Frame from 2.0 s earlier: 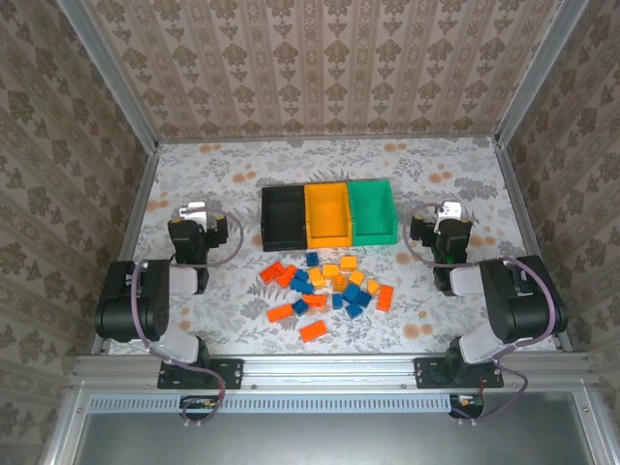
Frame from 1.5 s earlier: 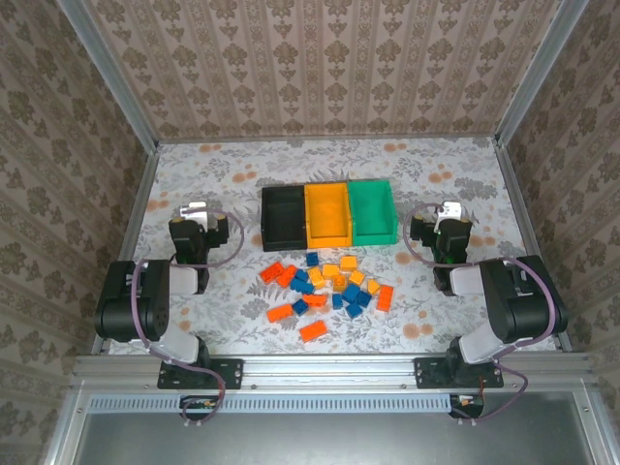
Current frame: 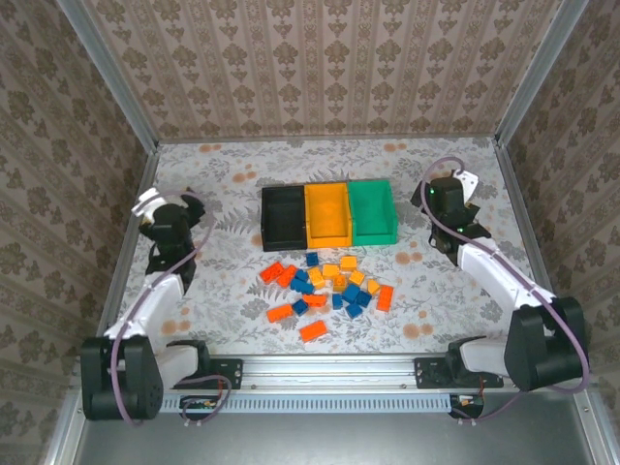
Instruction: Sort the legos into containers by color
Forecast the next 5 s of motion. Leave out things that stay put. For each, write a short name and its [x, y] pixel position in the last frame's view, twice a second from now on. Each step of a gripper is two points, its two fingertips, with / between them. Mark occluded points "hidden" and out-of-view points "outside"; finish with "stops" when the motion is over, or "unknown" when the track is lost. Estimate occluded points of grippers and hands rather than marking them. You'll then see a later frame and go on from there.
orange lego brick: [385, 297] [385, 297] [385, 297] [386, 297] [394, 294] [384, 245] [373, 209] [373, 213] stops
robot's left gripper: [153, 214]/[183, 193] [163, 231]/[178, 205] [217, 249]/[244, 232] [222, 252]/[250, 236] [221, 251]/[250, 235] [226, 257]/[255, 242] [233, 267]/[261, 256] [260, 285]/[289, 283] [265, 302]/[294, 314] [272, 307]/[290, 317] [278, 309]/[285, 313]
robot's right gripper: [427, 189]/[460, 204] [389, 247]/[417, 255] [378, 291]/[400, 292] [378, 296]/[398, 297] [391, 297]/[398, 297] [372, 223]/[380, 224] [363, 207]/[385, 210] [367, 217]/[393, 221] [372, 227]/[399, 232] [375, 225]/[402, 229] [376, 223]/[403, 229]

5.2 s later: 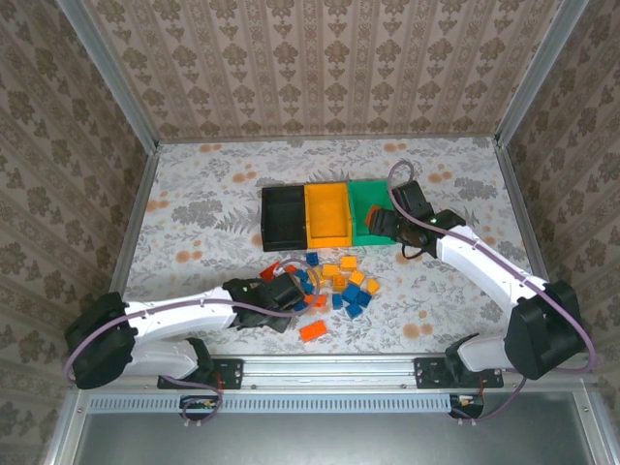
yellow lego brick: [373, 286] [373, 286] [373, 286] [373, 286] [373, 286] [373, 286] hidden hidden [281, 224] [282, 218] [283, 214]
robot's left gripper: [277, 310]/[283, 313] [322, 238]/[328, 240] [367, 193]/[372, 194] [368, 187]/[390, 192] [320, 199]/[350, 207] [268, 242]/[300, 246] [253, 248]/[287, 250] [222, 267]/[257, 261] [218, 279]/[252, 272] [235, 280]/[268, 276] [280, 290]/[309, 296]
robot's right gripper: [378, 223]/[405, 229] [391, 232]/[418, 240] [401, 239]/[428, 248] [397, 243]/[424, 252] [366, 269]/[392, 269] [366, 280]/[386, 279] [373, 283]/[383, 283] [307, 236]/[317, 235] [271, 215]/[285, 212] [281, 220]/[306, 216] [341, 240]/[367, 239]

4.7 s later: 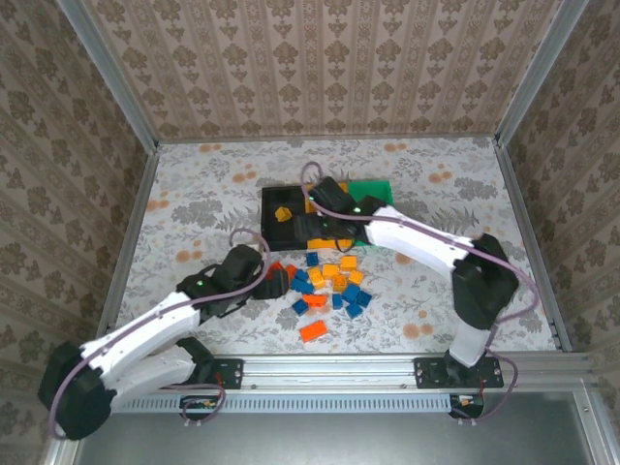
blue lego brick: [299, 306] hidden hidden hidden hidden [330, 227] stops
robot's left gripper: [251, 281]/[282, 280] [284, 297]/[312, 306] [286, 301]/[307, 311] [290, 301]/[301, 306] [307, 250]/[317, 253] [330, 213]/[344, 215] [319, 201]/[351, 207] [282, 243]/[314, 250] [268, 251]/[301, 255] stops
robot's right gripper: [303, 229]/[329, 225] [347, 238]/[373, 238] [353, 232]/[380, 235] [356, 233]/[382, 236] [366, 233]/[392, 237] [372, 246]/[398, 250] [362, 267]/[387, 268] [357, 307]/[380, 301] [357, 300]/[379, 294] [371, 289]/[394, 288] [382, 286]/[402, 287]

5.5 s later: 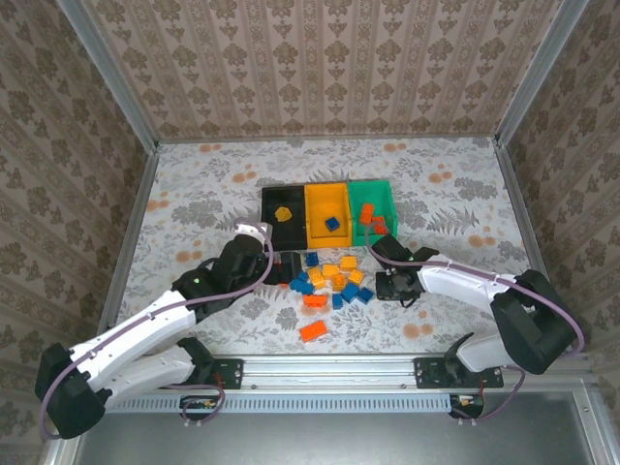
orange lego brick: hidden hidden [271, 272] [271, 271] [271, 271] [272, 269] [273, 266] [291, 255] [334, 234] [369, 219] [367, 228]
robot's left gripper: [262, 255]/[295, 257] [253, 262]/[286, 263] [244, 269]/[278, 267] [252, 272]/[284, 273] [249, 271]/[272, 269] [248, 273]/[267, 272] [252, 272]/[262, 272] [288, 250]/[298, 251] [366, 197]/[374, 198] [359, 197]/[383, 200] [312, 217]/[343, 224]
robot's right gripper: [384, 292]/[393, 292] [339, 232]/[347, 232] [320, 211]/[336, 211] [321, 212]/[345, 212] [327, 216]/[352, 216] [329, 215]/[354, 216] [332, 215]/[357, 217] [366, 229]/[391, 234] [396, 244]/[421, 253] [394, 246]/[420, 255] [358, 273]/[384, 273]

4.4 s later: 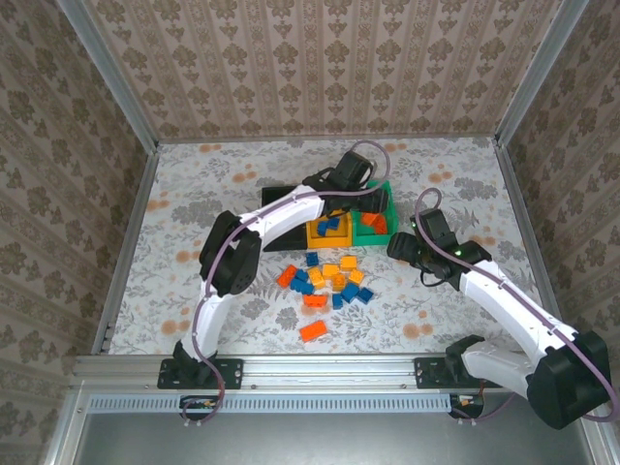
yellow lego brick: [356, 277] [356, 277] [356, 277] hidden hidden hidden [279, 223] [287, 232] stops
robot's left gripper: [362, 199]/[382, 202] [325, 203]/[356, 209] [265, 253]/[297, 255] [253, 258]/[286, 258] [247, 260]/[280, 258] [233, 273]/[266, 269] [232, 277]/[265, 272] stops
robot's right gripper: [396, 246]/[422, 255] [364, 270]/[390, 271] [347, 269]/[371, 269] [353, 273]/[369, 273] [359, 266]/[370, 266] [288, 216]/[298, 214] [264, 215]/[285, 211] [306, 241]/[331, 236] [362, 299]/[388, 293] [364, 298]/[386, 294] [372, 288]/[383, 286]

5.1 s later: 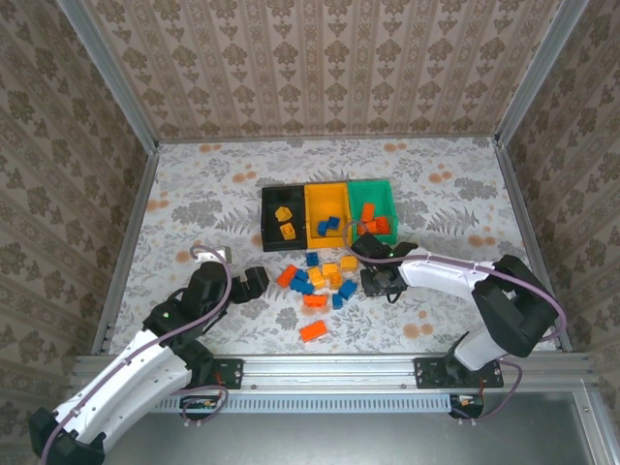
orange lego brick: [313, 331] [313, 331] [313, 331] [313, 330] [312, 329] [312, 325] [313, 274] [357, 202] [364, 204] [371, 206] [371, 206]
robot's left gripper: [230, 279]/[261, 272] [238, 283]/[268, 276] [246, 284]/[276, 279] [286, 297]/[314, 309] [298, 317]/[318, 335] [305, 322]/[314, 331] [309, 285]/[317, 291] [356, 206]/[364, 209] [362, 193]/[382, 198] [316, 209]/[343, 216] [254, 262]/[283, 264]
robot's right gripper: [372, 287]/[383, 285] [329, 227]/[339, 225] [316, 211]/[336, 209] [328, 219]/[354, 218] [349, 216]/[376, 218] [355, 215]/[381, 219] [371, 221]/[397, 227] [384, 235]/[410, 243] [384, 236]/[410, 244] [354, 255]/[379, 256] [339, 260]/[364, 261]

